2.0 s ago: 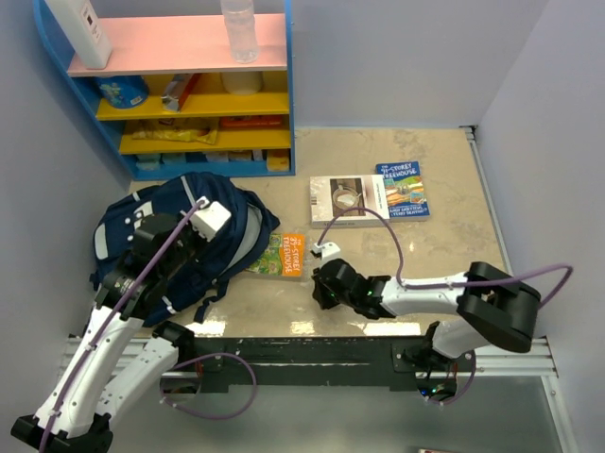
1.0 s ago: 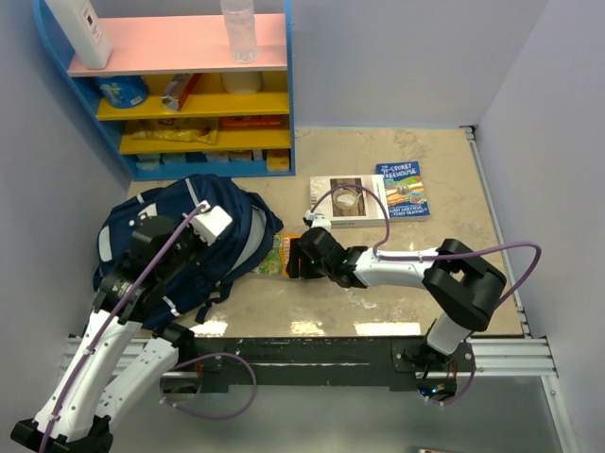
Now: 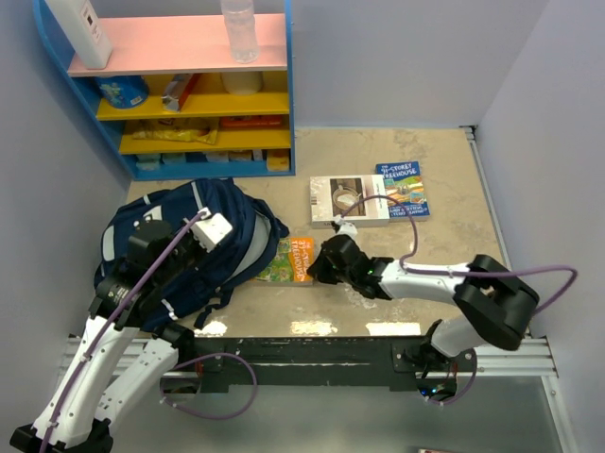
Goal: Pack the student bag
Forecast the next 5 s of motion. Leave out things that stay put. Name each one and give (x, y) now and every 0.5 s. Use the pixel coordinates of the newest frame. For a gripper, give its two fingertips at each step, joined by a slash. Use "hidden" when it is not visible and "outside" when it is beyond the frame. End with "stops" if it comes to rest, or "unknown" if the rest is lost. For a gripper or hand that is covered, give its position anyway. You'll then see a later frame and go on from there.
navy blue backpack: (186, 252) (188, 254) (192, 257) (192, 257) (197, 260) (213, 264) (222, 266) stops
orange paperback book: (277, 260) (316, 258) (347, 254) (357, 255) (357, 255) (351, 253) (339, 249) (346, 259) (349, 263) stops
robot's left gripper: (207, 234)/(207, 234) (210, 236)/(210, 236) (219, 244)/(220, 244) (219, 244)/(219, 244) (223, 247)/(223, 247) (237, 265)/(238, 265) stops
robot's right gripper: (310, 270)/(310, 270) (351, 255)/(351, 255) (344, 214)/(344, 214) (349, 182)/(360, 184) (359, 223)/(388, 234) (357, 249)/(385, 260) (359, 250)/(359, 250) (362, 243)/(362, 243) (354, 214)/(354, 214) (355, 252)/(379, 267) (355, 263)/(378, 279)

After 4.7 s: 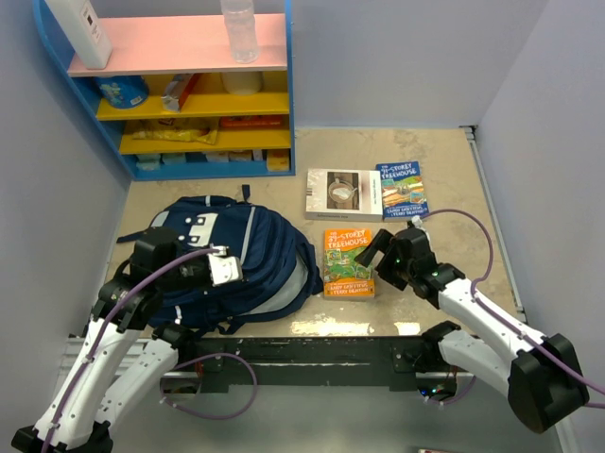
orange paperback book: (349, 263) (348, 263) (345, 262) (338, 259) (334, 259) (332, 258) (331, 255) (320, 230) (295, 267) (288, 277) (286, 281)
robot's right gripper: (356, 259)/(380, 274) (352, 260)/(374, 276) (348, 259)/(368, 273) (340, 253)/(359, 265) (342, 265)/(351, 273) (335, 259)/(344, 266) (338, 265)/(338, 265) (330, 229)/(330, 229) (300, 271)/(301, 271) (294, 264)/(319, 268) (298, 272)/(322, 274)

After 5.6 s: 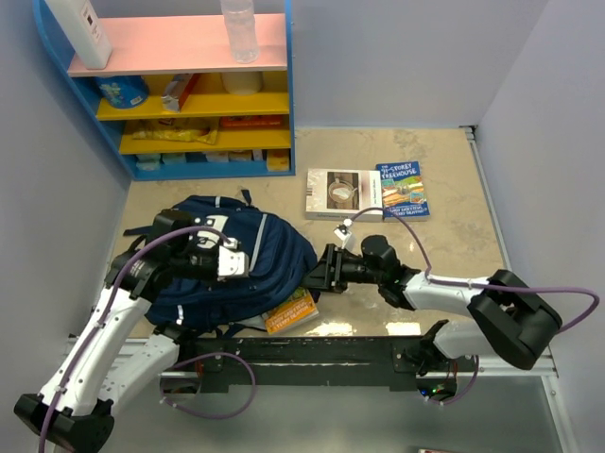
navy blue backpack: (225, 264) (229, 265) (232, 267) (232, 268) (233, 268) (236, 266) stops
orange paperback book: (280, 296) (281, 303) (278, 309) (267, 313) (258, 313) (256, 309) hidden hidden hidden hidden hidden
robot's right gripper: (298, 284)/(305, 287) (293, 289)/(311, 291) (282, 303)/(300, 307) (274, 316)/(287, 325) (271, 319)/(273, 322) (272, 300)/(273, 302) (275, 267)/(278, 267) (250, 270)/(253, 271) (245, 268)/(269, 268) (321, 208)/(349, 214) (401, 178)/(422, 194)

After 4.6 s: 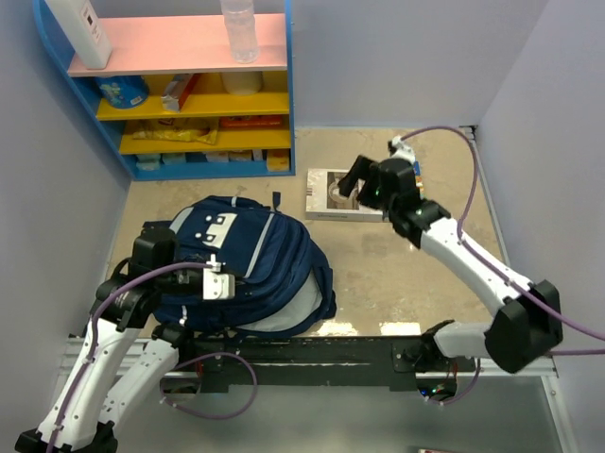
blue paperback book: (403, 191) (403, 191) (403, 191) (394, 191) (387, 191) (385, 191) (384, 190) (380, 183) (380, 194) (358, 221) (322, 247)
white book with coffee cup cover: (344, 194) (344, 194) (344, 194) (335, 191) (328, 188) (327, 188) (327, 188) (323, 189) (325, 193) stops
robot's left gripper: (246, 276)/(246, 276) (247, 278)/(247, 278) (247, 278)/(247, 278) (246, 278)/(246, 278) (246, 279)/(246, 279) (246, 279)/(246, 279) (246, 279)/(246, 279) (247, 273)/(247, 273) (246, 250)/(246, 251) (247, 253)/(247, 254) (246, 248)/(246, 248)
robot's right gripper: (340, 184)/(368, 194) (408, 183)/(428, 199) (412, 185)/(430, 199) (406, 192)/(419, 203) (391, 193)/(402, 201) (398, 197)/(401, 198) (395, 189)/(395, 189) (386, 172)/(386, 172) (389, 178)/(389, 178) (380, 208)/(380, 208) (337, 247)/(337, 247)

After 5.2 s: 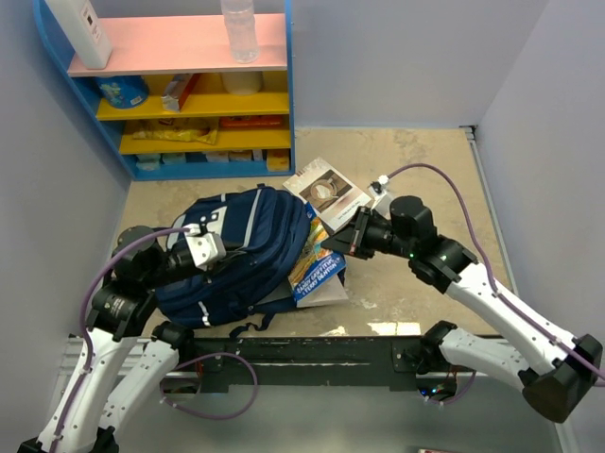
robot's left gripper: (245, 246)/(245, 246) (246, 250)/(247, 250) (246, 250)/(246, 250) (247, 251)/(247, 251) (246, 257)/(246, 257) (248, 274)/(248, 274) (247, 280)/(247, 280) stops
robot's right gripper: (323, 244)/(323, 244) (291, 236)/(291, 236) (255, 252)/(279, 256) (292, 257)/(292, 257) (284, 260)/(290, 261) (357, 200)/(371, 211) (361, 200)/(372, 210) (362, 188)/(370, 197) (367, 198)/(372, 205) (365, 181)/(370, 188) (366, 179)/(366, 179)

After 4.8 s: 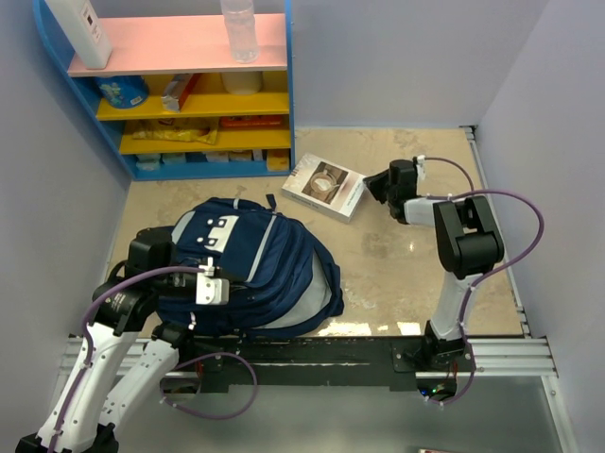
white book with coffee cup cover: (324, 188) (329, 192) (355, 209) (360, 234) (371, 267) (381, 288) (381, 288) (377, 281) (372, 273) stops
robot's right gripper: (364, 180)/(365, 182) (371, 178)/(371, 178) (390, 186)/(390, 186) (386, 224)/(386, 224) (384, 234)/(384, 234) (386, 241)/(408, 264) (405, 255)/(429, 276) (398, 265)/(410, 279) (396, 268)/(397, 268) (391, 248)/(406, 262) (391, 245)/(395, 248)

